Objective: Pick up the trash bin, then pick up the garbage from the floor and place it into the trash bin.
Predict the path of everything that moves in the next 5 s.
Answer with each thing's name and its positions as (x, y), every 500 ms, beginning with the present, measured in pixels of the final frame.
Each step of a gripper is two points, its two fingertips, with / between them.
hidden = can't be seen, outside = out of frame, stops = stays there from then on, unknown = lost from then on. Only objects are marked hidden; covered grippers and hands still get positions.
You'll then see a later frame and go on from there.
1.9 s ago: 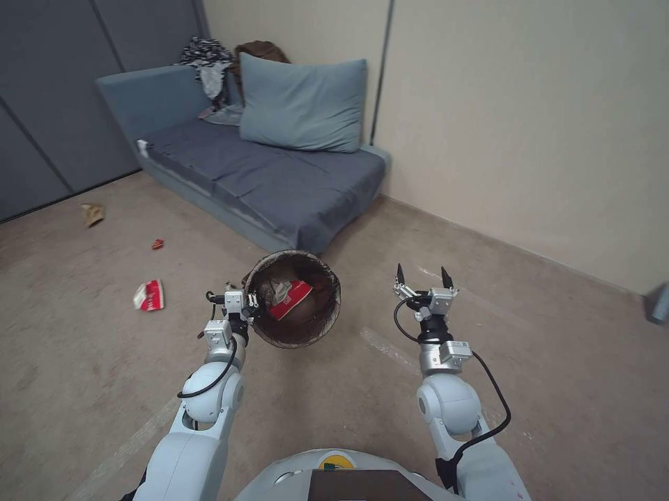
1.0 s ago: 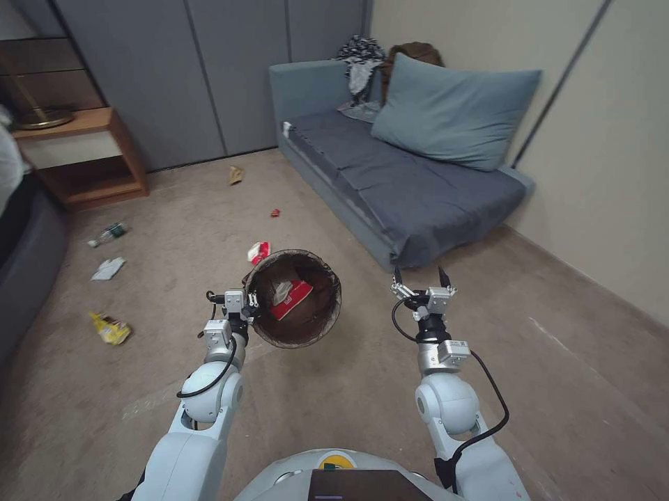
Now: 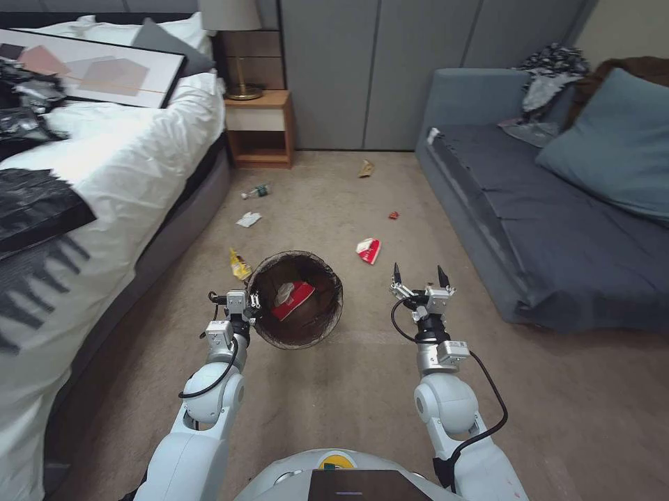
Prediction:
yellow and brown snack wrapper: hidden (442, 312) hidden hidden hidden (459, 352) (459, 352) hidden hidden hidden hidden
red and white paper package: (369, 250) (380, 252) (383, 253) (384, 261) (387, 271) (389, 281) stops
robot's right gripper: (437, 266)/(396, 263) (437, 267)/(396, 264) (443, 268)/(402, 264) (443, 268)/(402, 264) (443, 268)/(402, 263) (441, 267)/(399, 264) (442, 266)/(400, 263) (463, 278)/(423, 272) (461, 303)/(424, 297) (459, 323)/(424, 318) (460, 327)/(426, 322)

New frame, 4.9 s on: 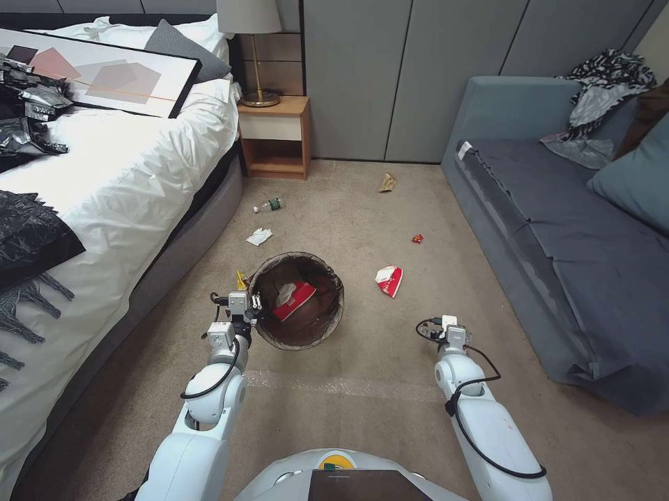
brown round trash bin: (296, 301) (295, 301) (295, 301) (296, 302) (295, 301) (296, 301) (296, 301) (296, 301) (299, 303) (311, 310) (322, 315)
yellow and brown snack wrapper: hidden hidden (459, 352) (459, 352) (460, 352) (464, 351) (466, 345) (462, 317) (451, 258) (405, 213) (347, 221)
robot's left gripper: (258, 281)/(259, 281) (257, 281)/(258, 281) (257, 281)/(258, 281) (258, 281)/(259, 281) (257, 281)/(258, 281) (258, 281)/(259, 281) (258, 280)/(258, 280) (259, 281)/(260, 281) (259, 282)/(260, 282) (270, 288)/(271, 288) (286, 293)/(287, 293)
robot's right gripper: (460, 327)/(426, 322) (467, 333)/(433, 327) (473, 346)/(439, 340) (473, 353)/(443, 347) (463, 352)/(451, 349) (457, 351)/(457, 350) (457, 348)/(457, 348) (455, 317)/(455, 317) (444, 273)/(443, 273) (415, 216)/(414, 216) (325, 233)/(325, 233)

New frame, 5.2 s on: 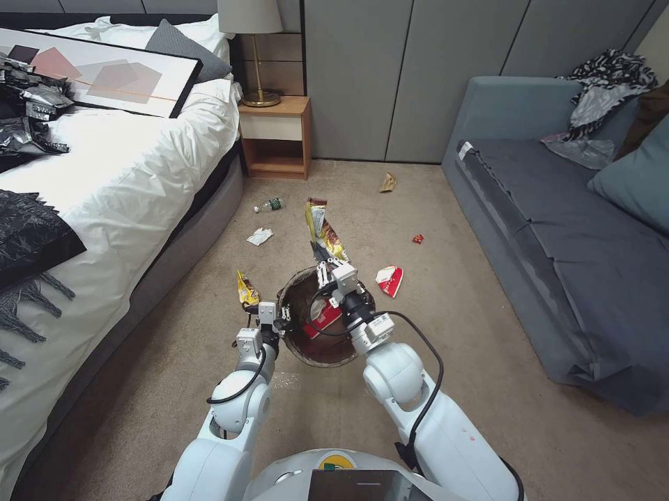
brown round trash bin: (324, 316) (328, 315) (331, 314) (334, 314) (333, 314) (324, 311) (313, 305) (308, 303) stops
yellow and brown snack wrapper: (326, 233) (324, 258) (326, 278) (321, 299) (308, 327) (301, 325) (290, 320) (285, 319) stops
red and white paper package: (389, 281) (389, 281) (389, 281) (389, 281) (389, 281) (389, 281) (389, 281) (389, 282) (390, 283) (390, 287) (393, 301)
robot's left gripper: (290, 294)/(291, 294) (293, 296)/(294, 295) (294, 296)/(295, 296) (297, 298)/(298, 297) (295, 298)/(296, 297) (287, 294)/(288, 294) (279, 289)/(280, 288) (269, 286)/(270, 286) stops
robot's right gripper: (312, 244)/(312, 244) (309, 265)/(309, 265) (310, 286)/(310, 286) (319, 287)/(306, 294) (333, 284)/(299, 301) (382, 254)/(340, 265) (438, 259)/(394, 258) (465, 272)/(419, 268) (466, 286)/(420, 283) stops

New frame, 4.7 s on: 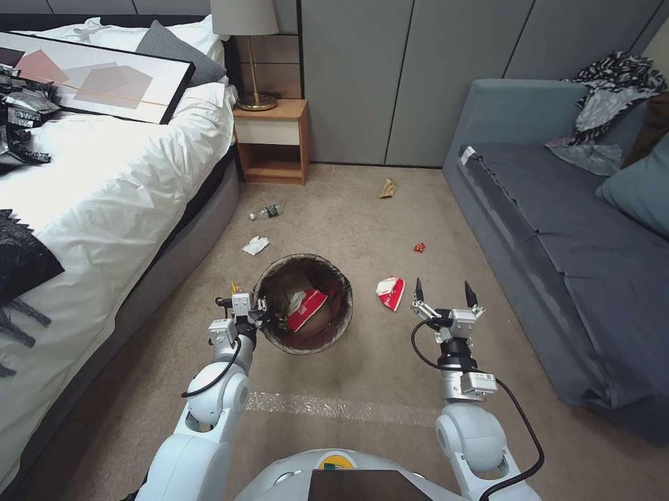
red and white paper package: (391, 292) (394, 306) (398, 321) (402, 337) (406, 356) (408, 366) (410, 371) stops
robot's right gripper: (465, 283)/(419, 280) (462, 281)/(417, 278) (461, 281)/(416, 278) (459, 280)/(414, 278) (457, 279)/(413, 277) (457, 277)/(412, 275) (442, 280)/(398, 280) (434, 292)/(392, 292) (434, 325)/(395, 330) (420, 365)/(387, 376) (400, 368)/(369, 379)

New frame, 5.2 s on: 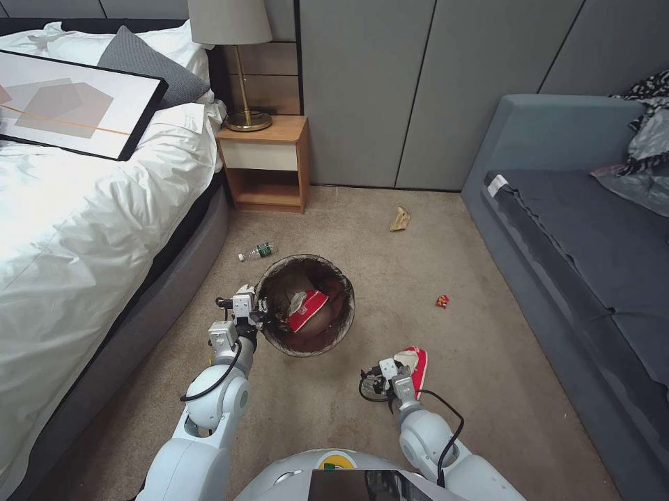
red and white paper package: (410, 372) (410, 372) (410, 372) (410, 372) (405, 363) (400, 355) (399, 344) (385, 305) (368, 259) (343, 292) (327, 313)
robot's right gripper: (392, 362)/(361, 372) (407, 341)/(375, 351) (425, 346)/(394, 356) (430, 353)/(399, 364) (415, 368)/(398, 375) (397, 369)/(396, 370) (396, 360)/(396, 360) (387, 303)/(387, 303) (368, 280)/(368, 280) (345, 322)/(345, 322) (329, 343)/(329, 343)

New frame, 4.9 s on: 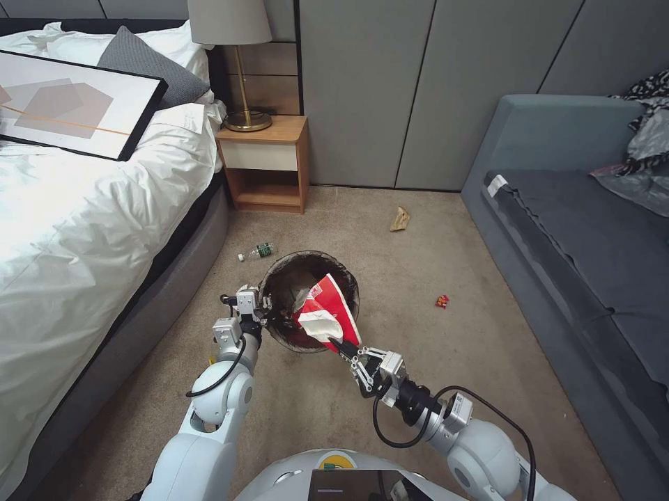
brown round trash bin: (308, 302) (315, 302) (322, 306) (324, 309) (325, 310) (327, 311) (327, 312) (323, 311) (318, 309) stops
yellow and brown snack wrapper: (286, 317) hidden hidden hidden hidden hidden (315, 336) (312, 335) (306, 333) stops
robot's left gripper: (271, 284)/(272, 284) (277, 283)/(278, 283) (284, 286)/(285, 286) (286, 288)/(287, 288) (288, 290)/(289, 290) (290, 291)/(291, 291) (290, 291)/(291, 291) (285, 289)/(286, 289) (280, 287)/(281, 287) stops
robot's right gripper: (333, 341)/(332, 341) (324, 339)/(324, 339) (327, 329)/(326, 330) (324, 326)/(324, 326) (324, 322)/(324, 322) (330, 314)/(316, 328) (342, 302)/(312, 327) (415, 259)/(373, 264) (474, 276)/(426, 273) (479, 290)/(433, 286) (477, 287)/(431, 283)

